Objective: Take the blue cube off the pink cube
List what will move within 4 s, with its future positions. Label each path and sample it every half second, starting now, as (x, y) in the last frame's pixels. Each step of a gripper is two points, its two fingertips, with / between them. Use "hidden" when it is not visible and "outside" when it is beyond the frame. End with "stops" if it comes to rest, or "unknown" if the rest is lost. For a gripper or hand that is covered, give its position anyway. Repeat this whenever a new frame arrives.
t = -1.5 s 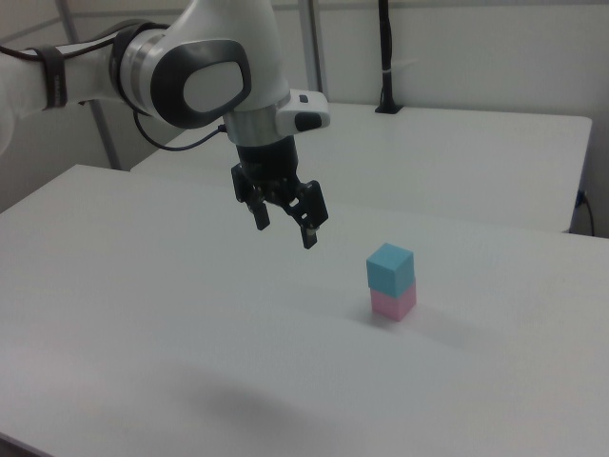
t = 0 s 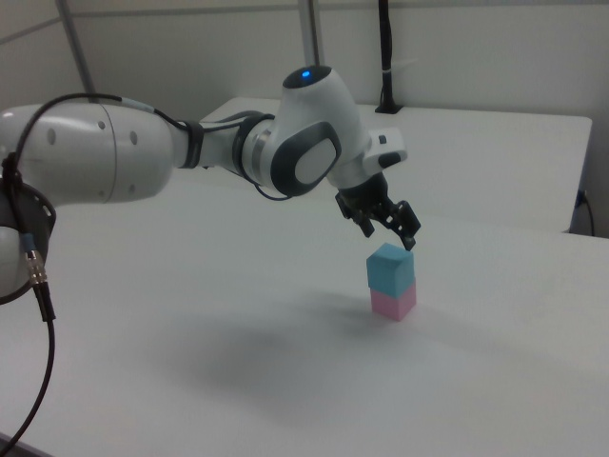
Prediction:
blue cube: (390, 269) (384, 267) (331, 230) (260, 208) (133, 239) (98, 275) (79, 311) (81, 313) (86, 312)
black robot gripper: (368, 235)/(409, 248) (368, 253)/(403, 269) (317, 217)/(350, 233) (247, 196)/(279, 213) (121, 228)/(151, 244) (85, 261)/(117, 274) (66, 294)/(100, 304) (109, 262)/(145, 272) (158, 225)/(197, 235)

